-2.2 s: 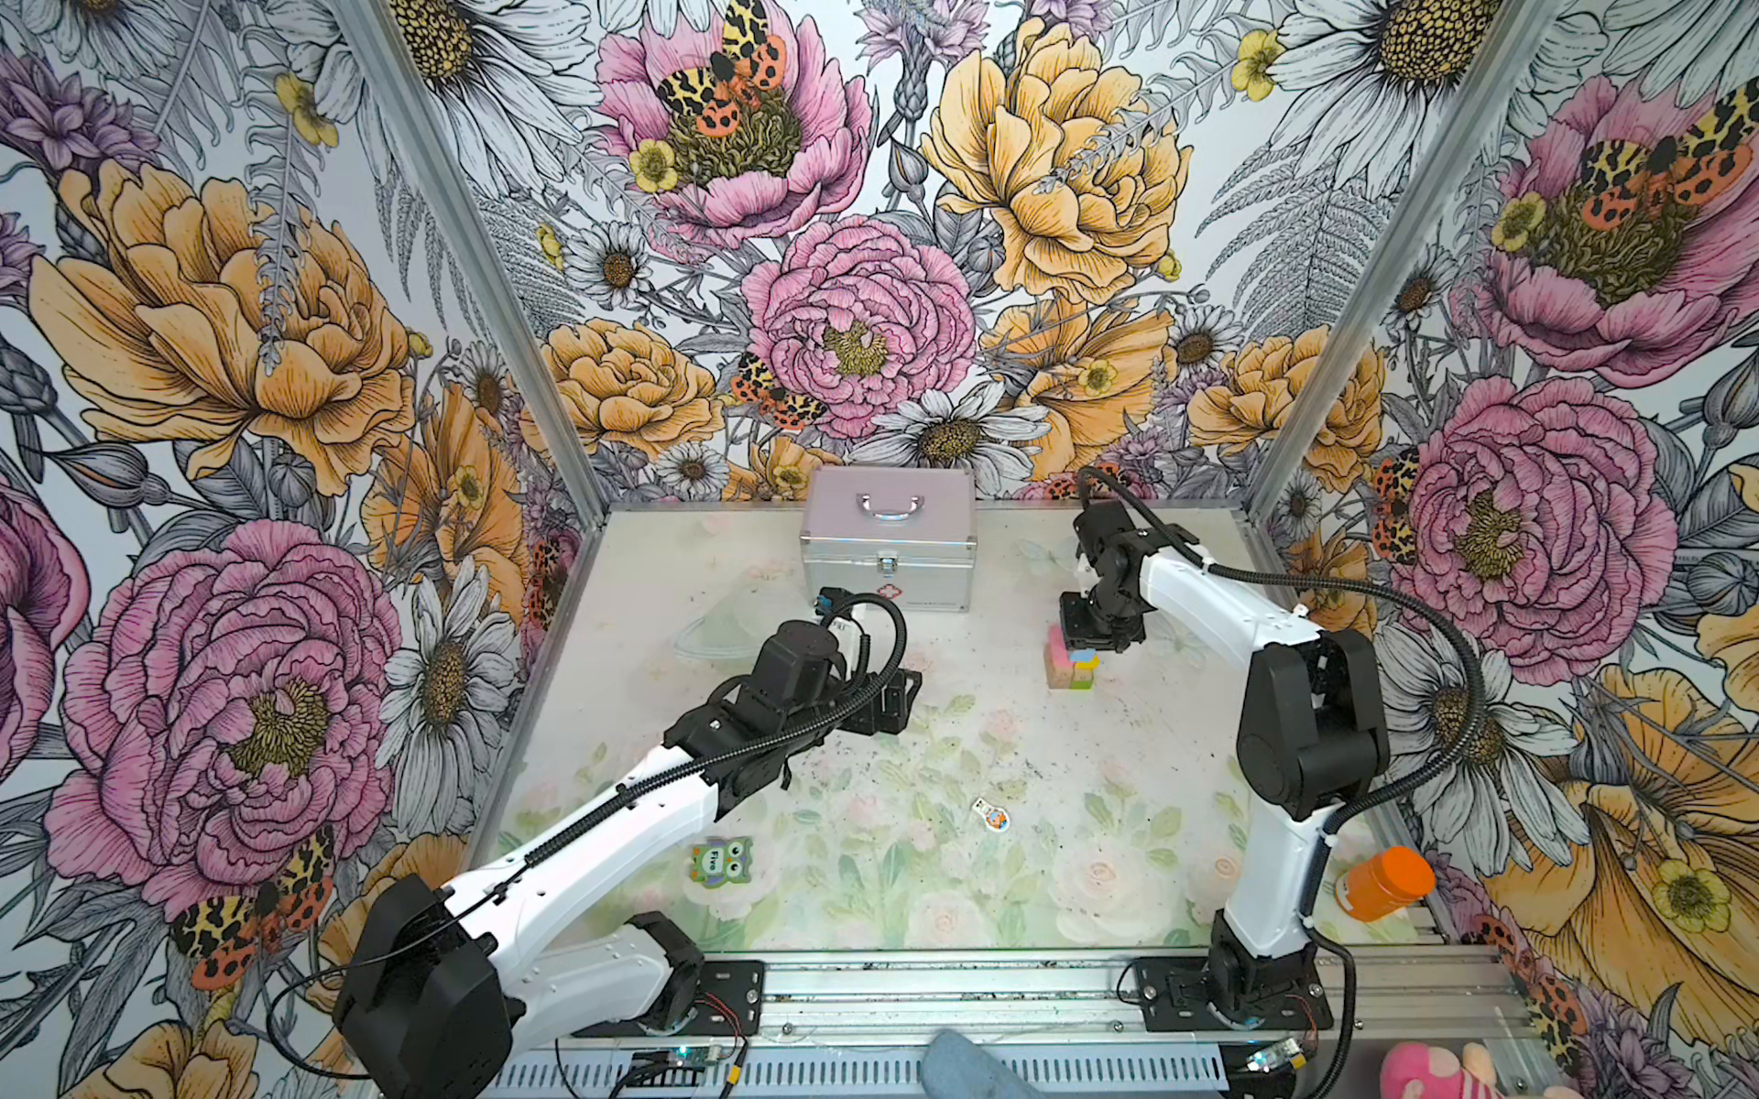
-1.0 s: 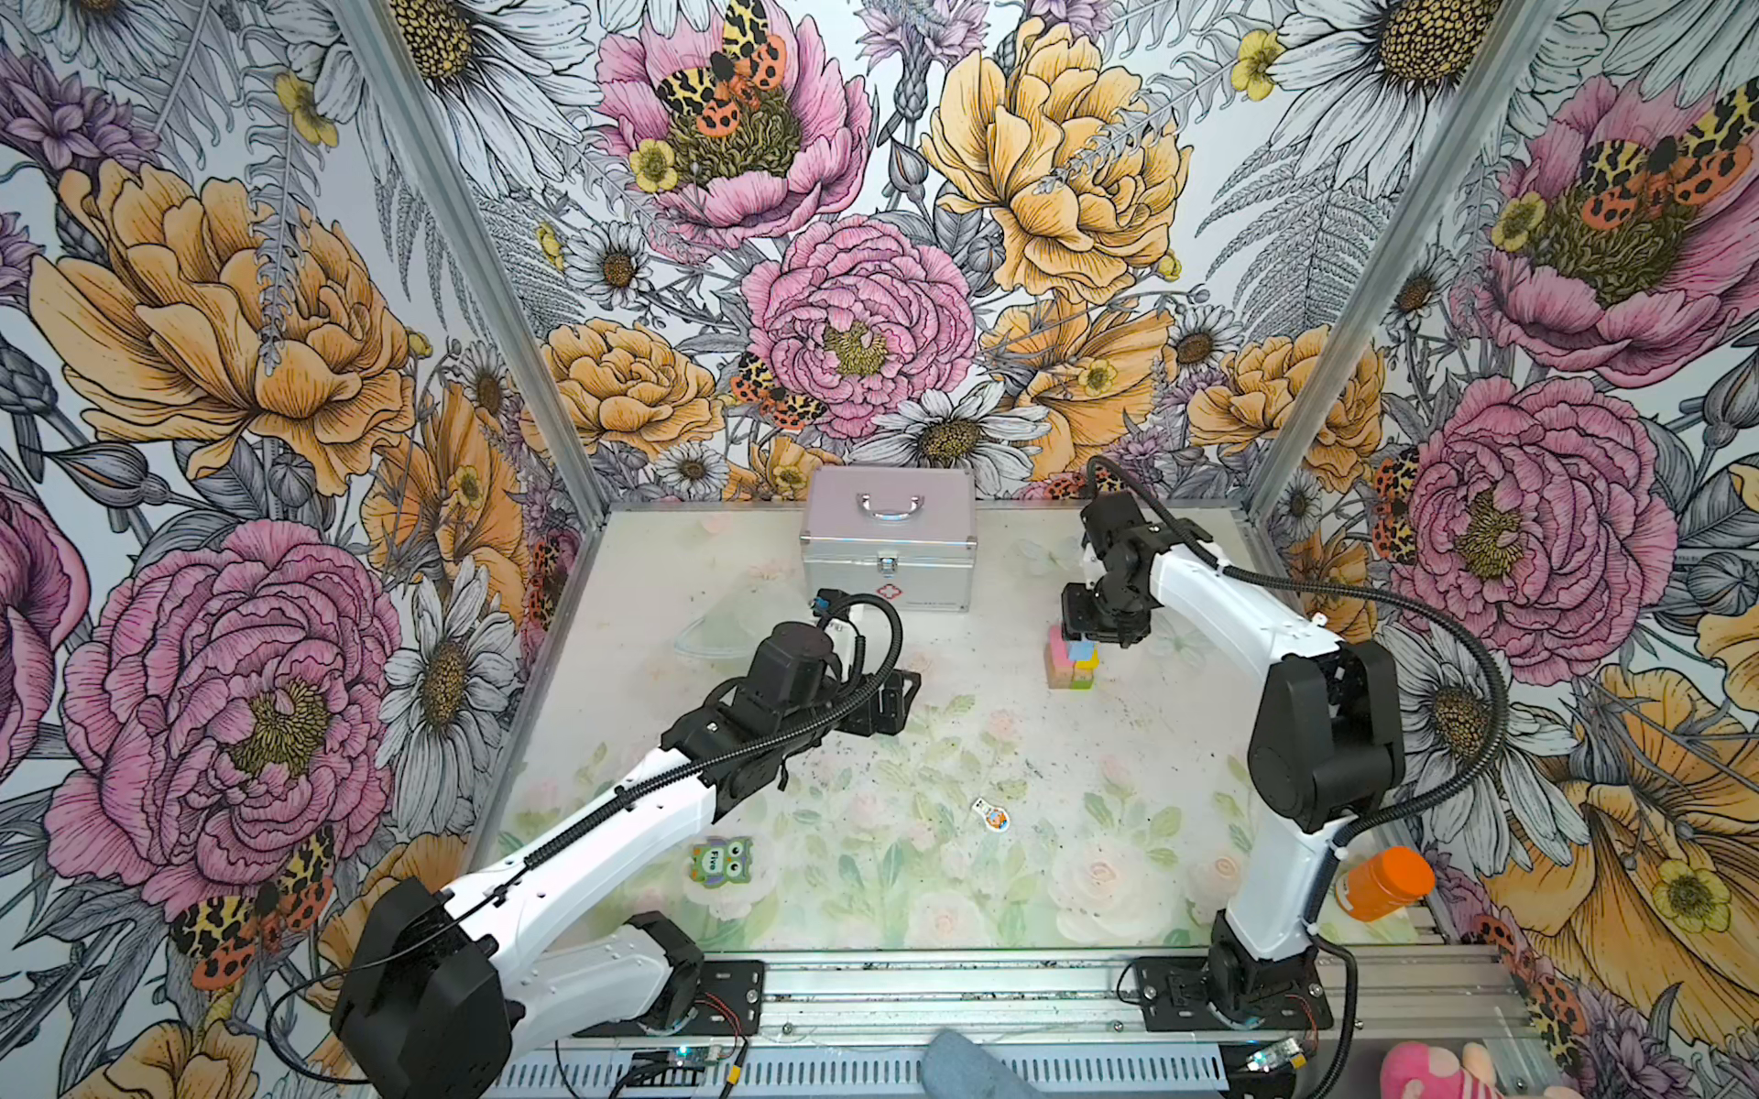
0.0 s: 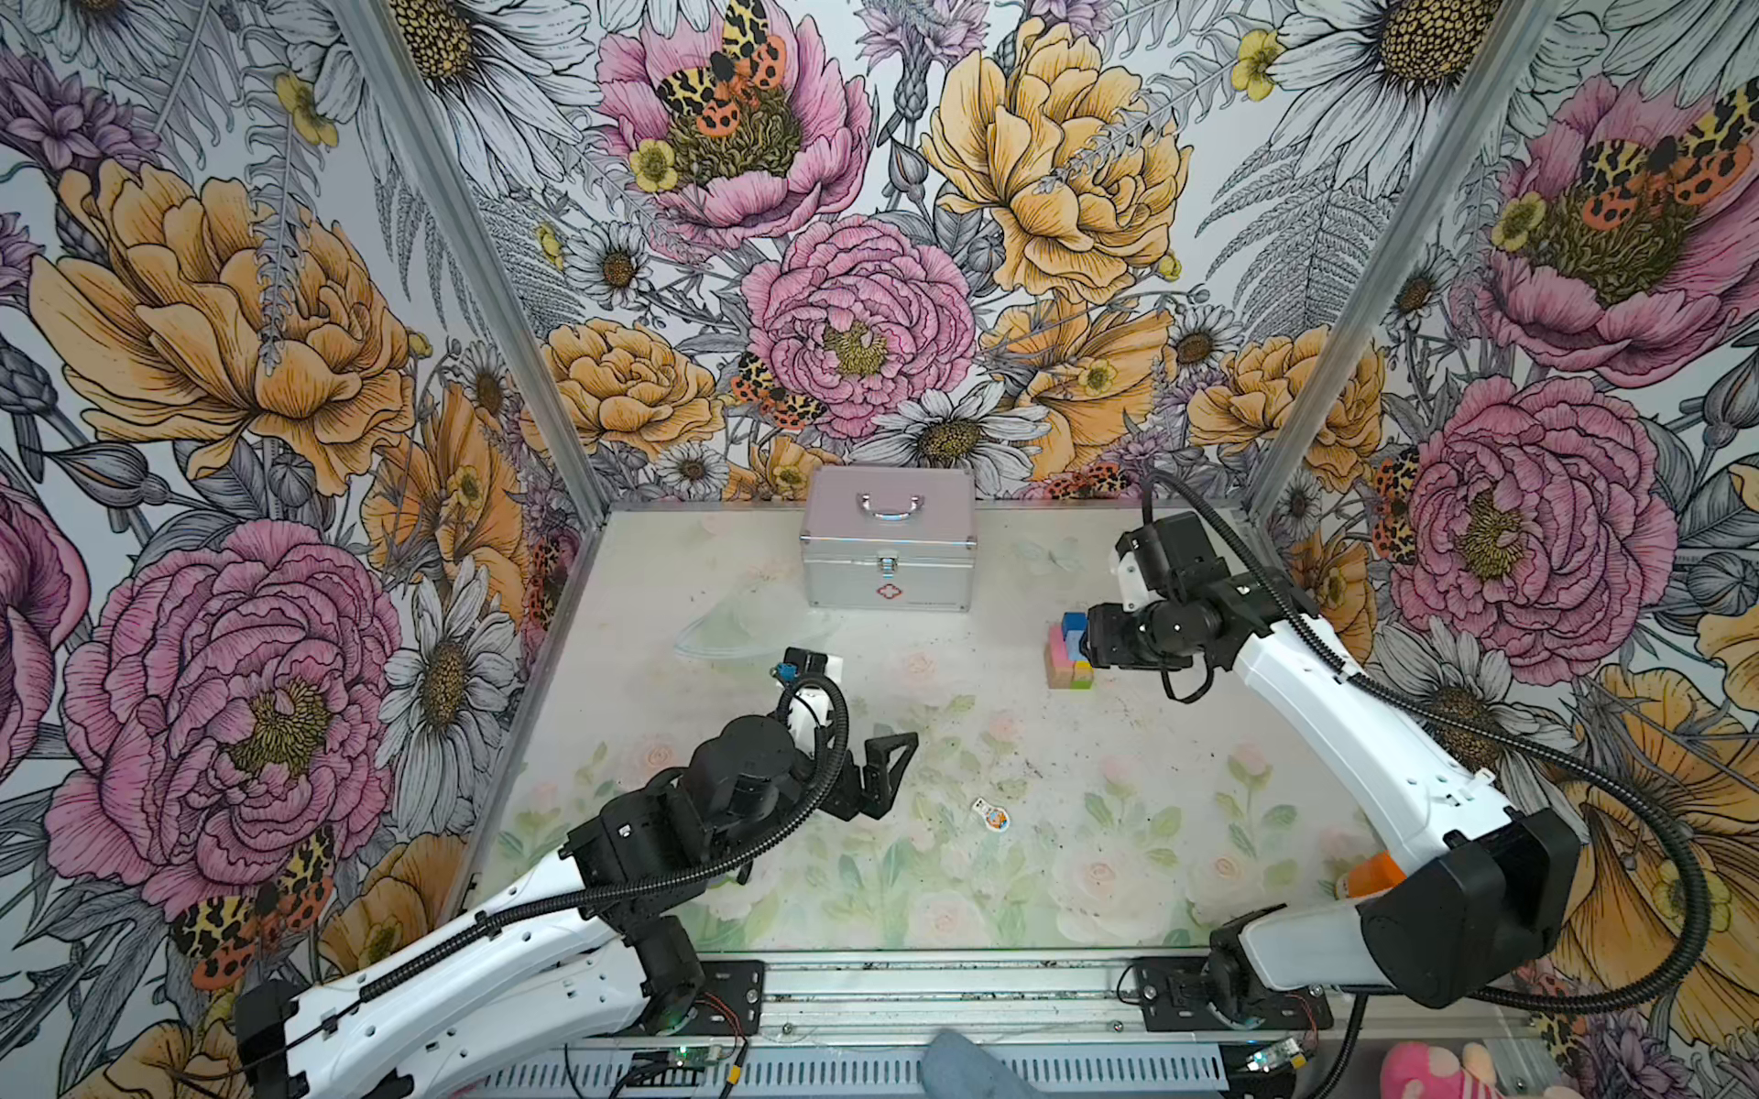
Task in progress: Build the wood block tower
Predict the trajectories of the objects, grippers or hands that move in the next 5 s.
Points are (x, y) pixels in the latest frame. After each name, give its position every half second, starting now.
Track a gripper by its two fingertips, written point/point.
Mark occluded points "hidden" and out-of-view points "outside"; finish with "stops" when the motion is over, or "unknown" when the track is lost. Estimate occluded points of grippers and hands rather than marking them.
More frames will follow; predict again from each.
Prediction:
green owl block: hidden hidden (720, 860) (720, 860) hidden hidden hidden hidden hidden (841, 802) (847, 805)
robot's left gripper: (846, 717)/(915, 741) (833, 726)/(908, 745) (744, 783)/(817, 758) (714, 823)/(782, 777) (703, 870)/(764, 813) (693, 886)/(748, 830) (700, 879)/(753, 824) (723, 858)/(775, 812) (744, 824)/(792, 785) (814, 782)/(861, 755) (813, 792)/(862, 765)
robot's right gripper: (1083, 647)/(1124, 649) (1086, 669)/(1128, 671) (1060, 681)/(1114, 683) (1029, 713)/(1090, 711) (1025, 707)/(1083, 705) (1023, 706)/(1080, 703) (1023, 707)/(1080, 704) (1023, 707)/(1080, 705) (1022, 708)/(1080, 706) (1030, 717)/(1088, 716) (1040, 720)/(1101, 720)

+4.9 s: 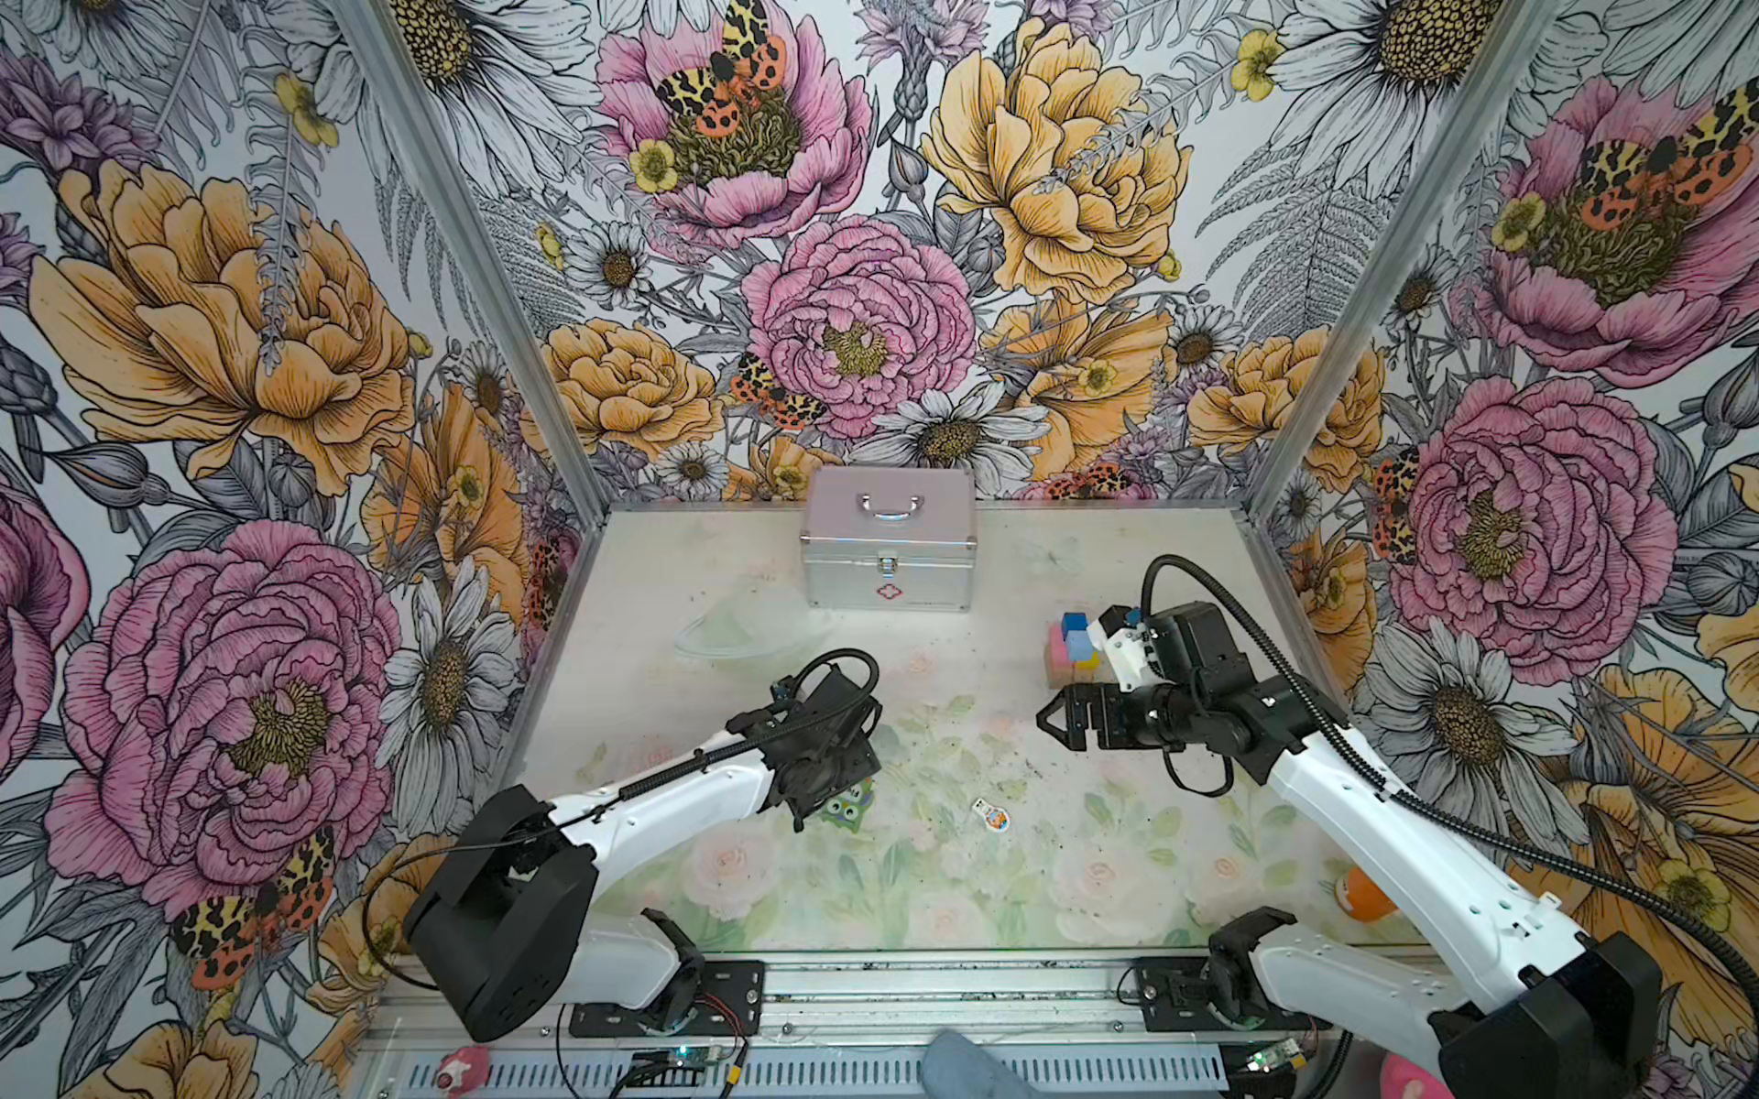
green owl block: (847, 805) hidden hidden (893, 800) (893, 800) (893, 800) hidden hidden hidden hidden hidden
robot's left gripper: (817, 785)/(865, 758) (829, 796)/(877, 772) (871, 805)/(920, 787) (793, 782)/(849, 756) (734, 808)/(800, 774) stops
robot's right gripper: (1040, 720)/(1100, 720) (1052, 725)/(1114, 727) (1058, 737)/(1122, 742) (1022, 770)/(1097, 773) (919, 781)/(992, 780) (875, 779)/(922, 781) (861, 803)/(915, 803) (870, 806)/(923, 806) (877, 808)/(916, 807) stops

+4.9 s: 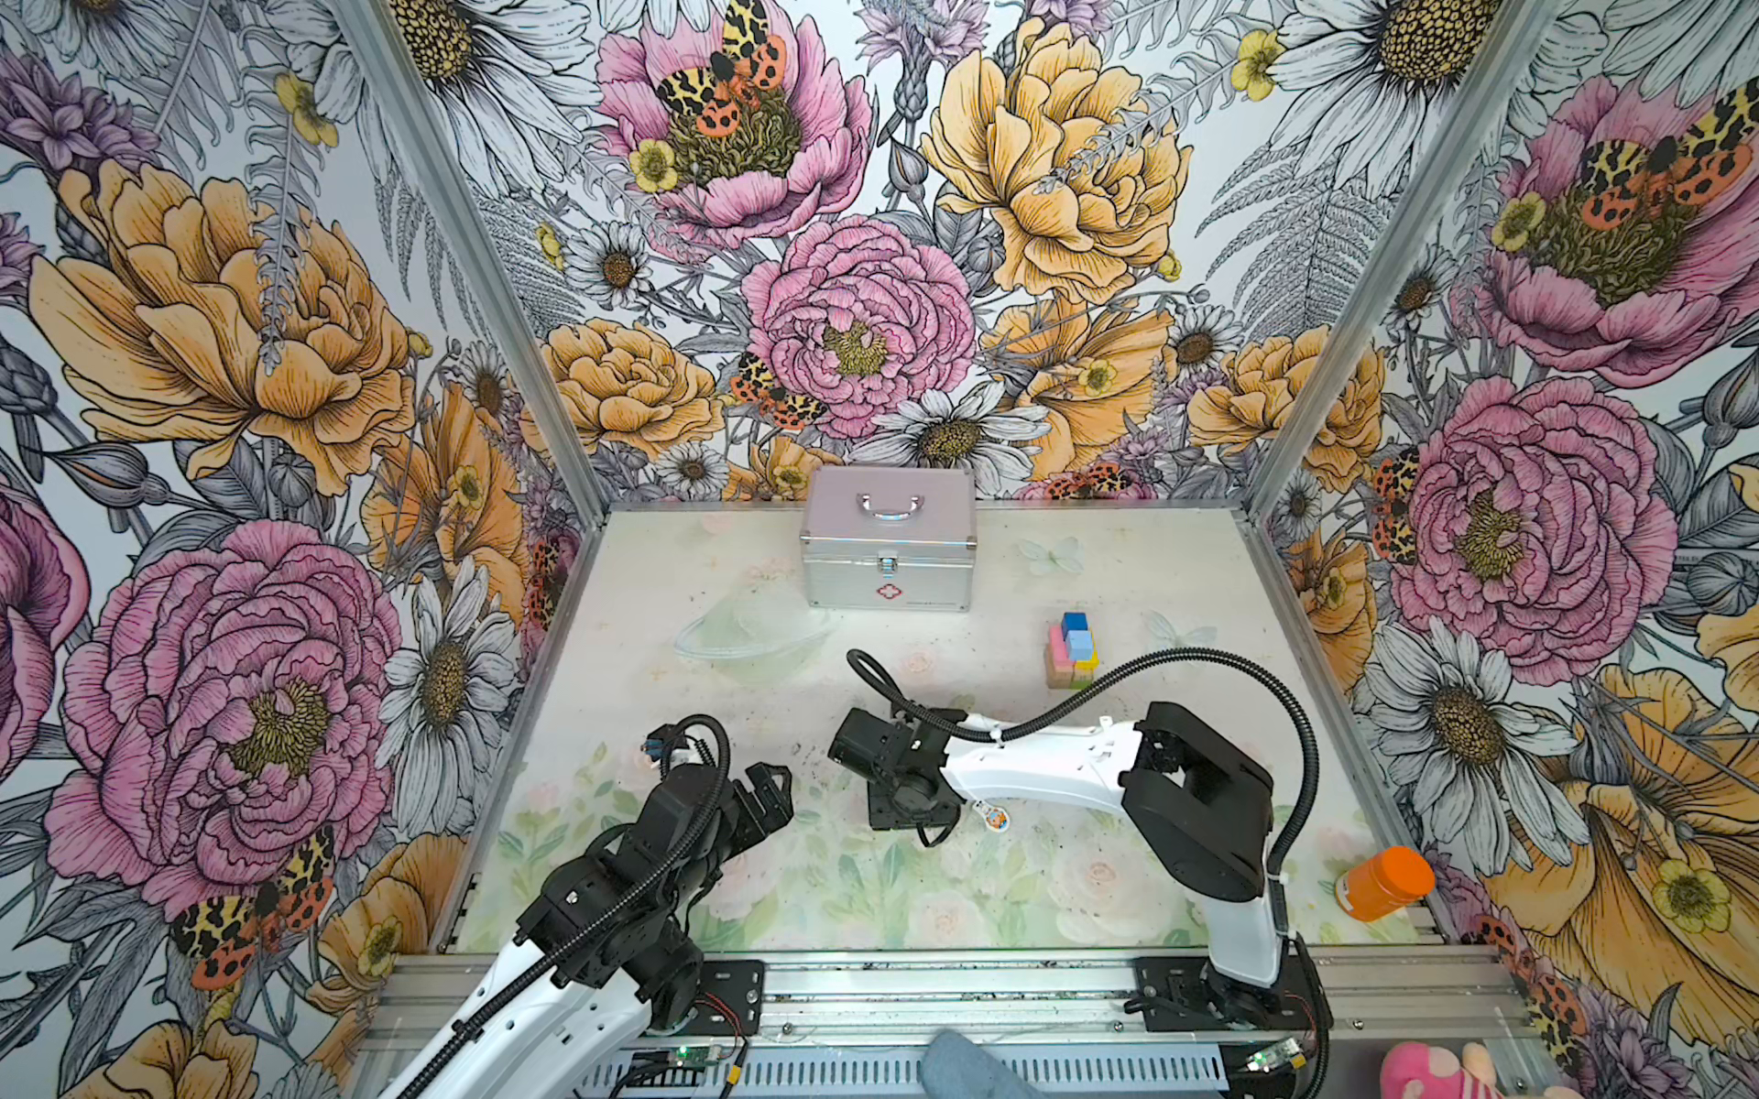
robot's left gripper: (725, 810)/(787, 774) (723, 811)/(786, 774) (724, 793)/(788, 754) (746, 756)/(810, 721) (780, 722)/(844, 691) (840, 676)/(906, 656) (849, 670)/(914, 651) (892, 667)/(959, 657) stops
robot's right gripper: (887, 810)/(921, 808) (892, 805)/(926, 802) (900, 781)/(934, 778) (926, 728)/(961, 727) (1024, 670)/(1058, 673) (1066, 648)/(1100, 652) (1076, 634)/(1109, 636) stops

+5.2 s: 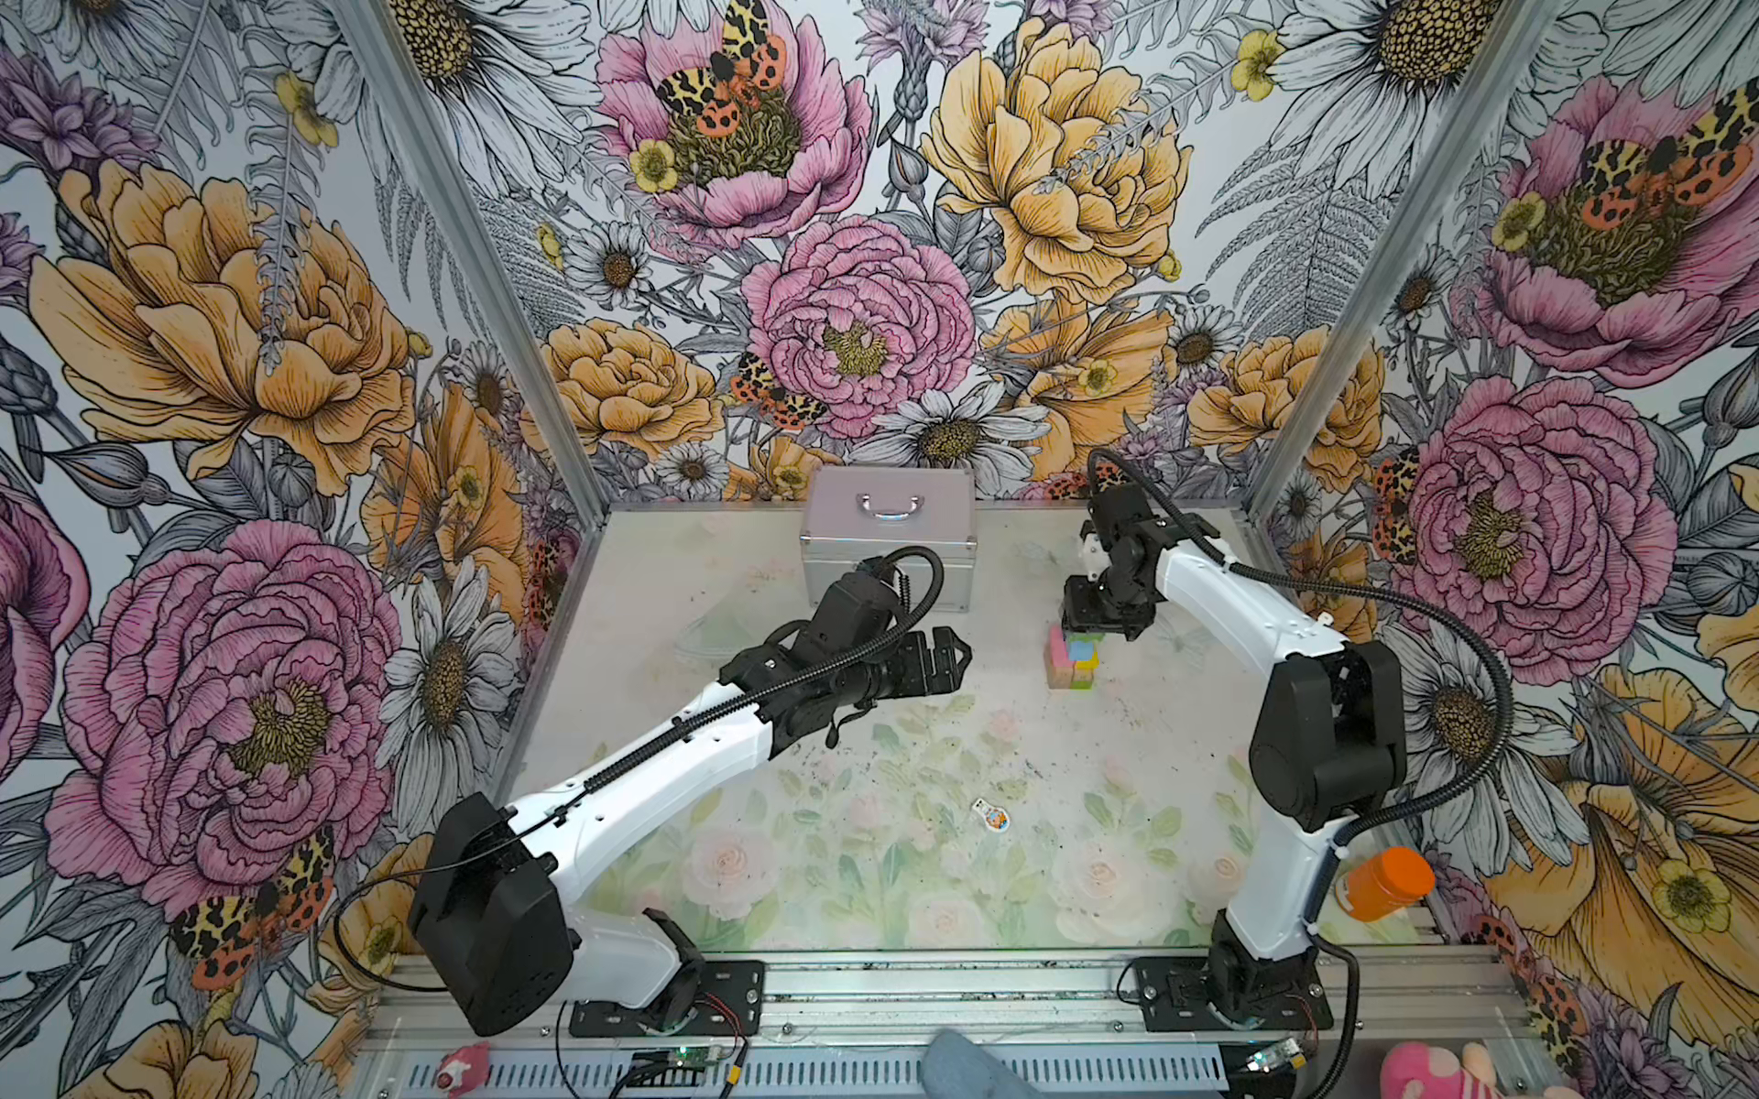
robot's left gripper: (902, 662)/(969, 654) (901, 661)/(968, 653) (901, 661)/(968, 653) (903, 662)/(969, 654) (903, 662)/(969, 654) (903, 662)/(969, 654) (900, 655)/(967, 648) (882, 708)/(951, 715) (872, 807)/(941, 830) (896, 784)/(969, 816) (946, 730)/(1010, 772)
robot's right gripper: (1068, 626)/(1100, 626) (1068, 627)/(1099, 628) (1068, 629)/(1099, 629) (1068, 629)/(1099, 629) (1067, 629)/(1099, 629) (1060, 624)/(1105, 626) (1058, 608)/(1112, 610) (1095, 611)/(1155, 617) (1108, 740)/(1169, 745) (1111, 753)/(1172, 759) (1075, 754)/(1126, 757)

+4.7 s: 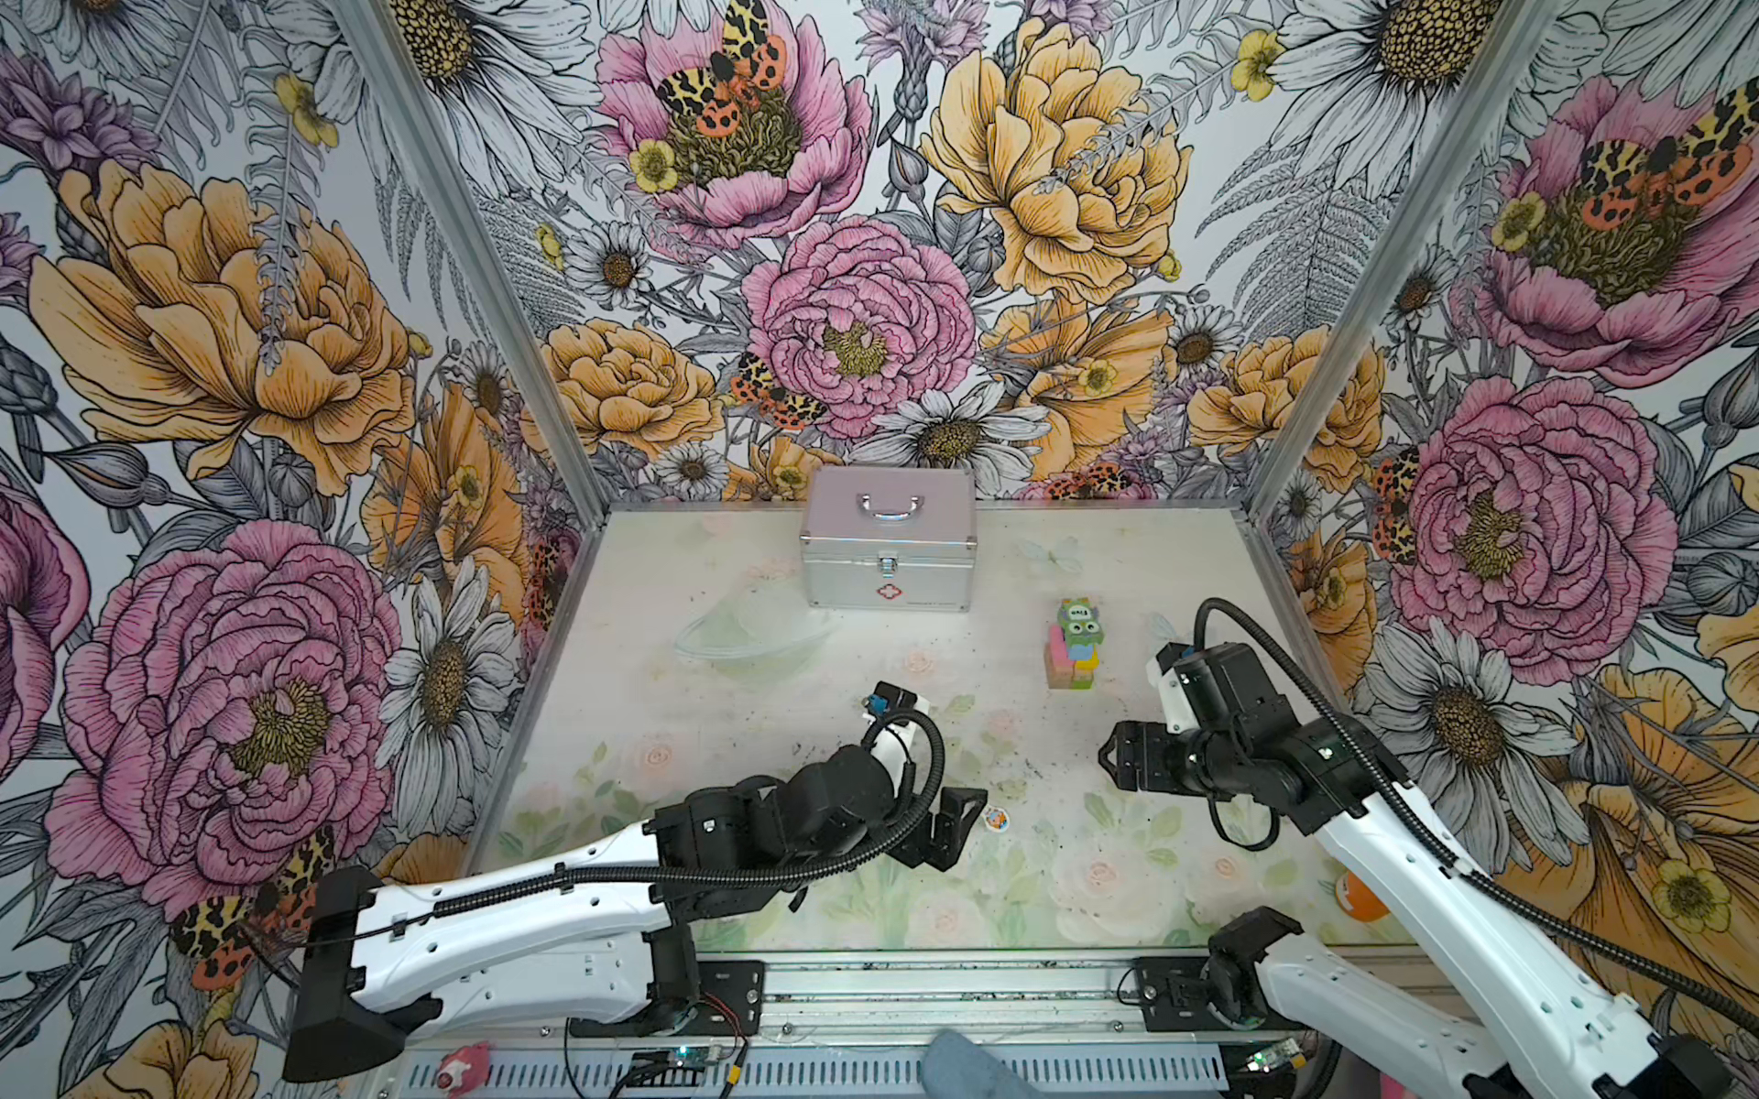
robot's left gripper: (912, 765)/(984, 800) (942, 707)/(1002, 747) (913, 718)/(965, 760) (898, 721)/(950, 760) (888, 715)/(939, 754) (882, 712)/(933, 750) stops
robot's right gripper: (1102, 757)/(1162, 762) (1065, 758)/(1107, 759) (1007, 791)/(1043, 786) (980, 810)/(1015, 800) (981, 817)/(1008, 808) (988, 817)/(1010, 809) (987, 814)/(1017, 804) (992, 815)/(1016, 807) (994, 815)/(1015, 808) (999, 808)/(1021, 802) (1009, 796)/(1031, 792)

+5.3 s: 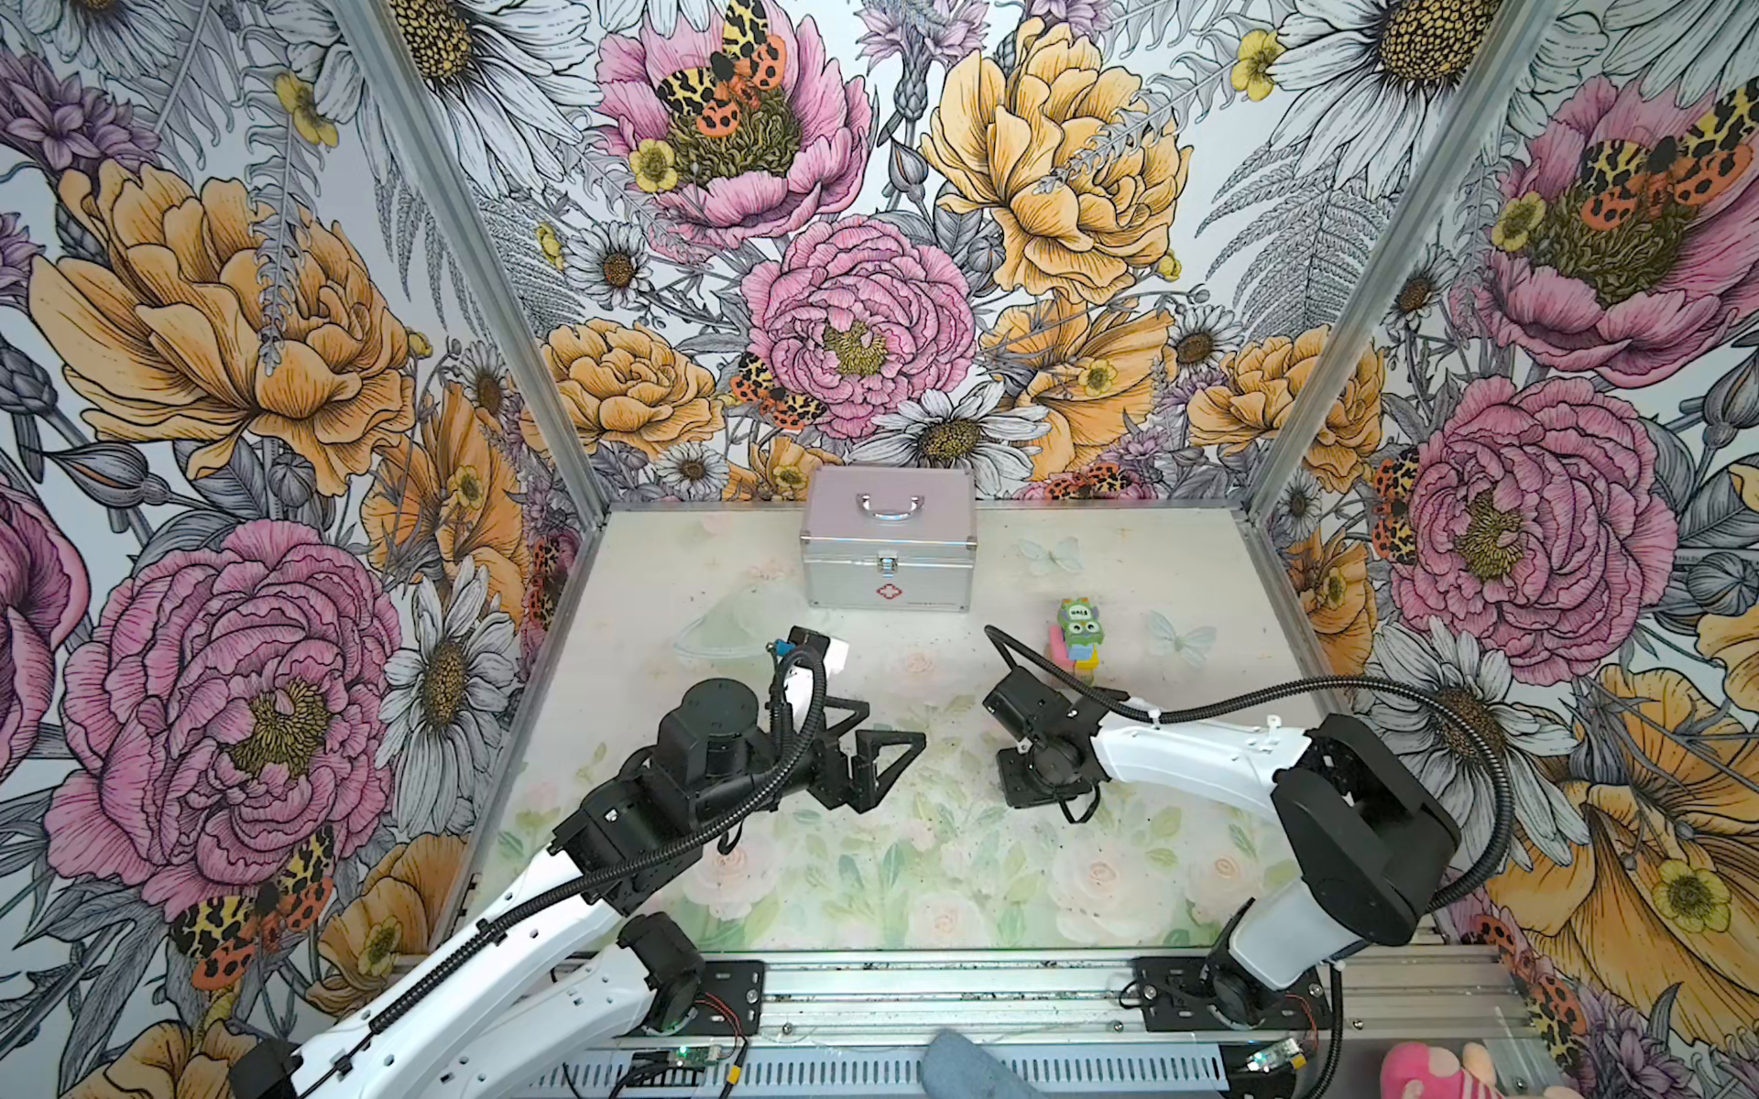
robot's left gripper: (870, 709)/(922, 741) (871, 709)/(924, 739) (875, 705)/(930, 735) (890, 701)/(945, 729) (899, 692)/(954, 720) (902, 683)/(956, 711) stops
robot's right gripper: (1013, 792)/(1035, 788) (1025, 764)/(1048, 762) (1057, 711)/(1081, 710) (1089, 657)/(1113, 658) (1092, 632)/(1116, 633) (1088, 620)/(1111, 621) stops

